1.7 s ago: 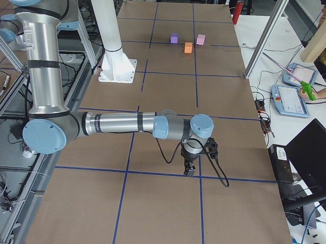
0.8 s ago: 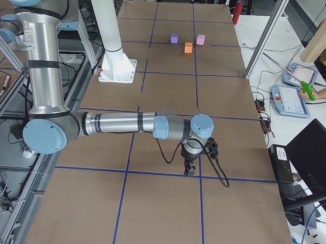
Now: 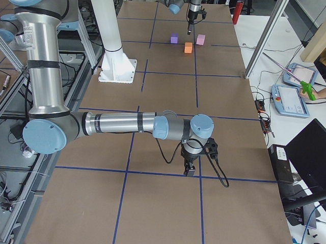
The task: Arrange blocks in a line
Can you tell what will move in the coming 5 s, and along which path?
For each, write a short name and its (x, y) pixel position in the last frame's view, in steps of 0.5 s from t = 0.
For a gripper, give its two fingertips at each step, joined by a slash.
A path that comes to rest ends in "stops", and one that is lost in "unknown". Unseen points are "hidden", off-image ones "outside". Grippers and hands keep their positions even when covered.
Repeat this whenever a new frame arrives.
orange block: (188, 48) (188, 48) (188, 48) (188, 48) (188, 48) (189, 47) (189, 47) (189, 37) (188, 26) (188, 21) (187, 26)
left gripper: (189, 35)/(189, 32) (191, 41)/(191, 38) (191, 45)/(191, 42) (190, 47)/(190, 44) (190, 49)/(190, 45) (190, 49)/(190, 46) (190, 48)/(190, 45) (190, 39)/(190, 36) (189, 27)/(189, 25) (188, 22)/(188, 19) (188, 27)/(188, 25)

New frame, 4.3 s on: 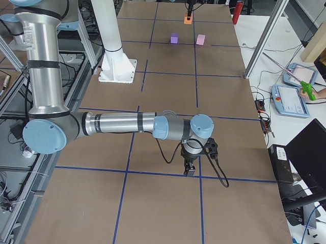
orange block: (188, 19) (187, 24) (187, 30) (186, 35) (186, 37) stops
left gripper: (188, 20)/(188, 17) (188, 25)/(188, 23) (187, 31)/(187, 28) (187, 36)/(187, 34) (187, 38)/(187, 36) (187, 39)/(187, 36) (187, 39)/(187, 37) (187, 40)/(187, 37) (190, 31)/(190, 28) (194, 22)/(194, 20) (196, 18)/(196, 15)

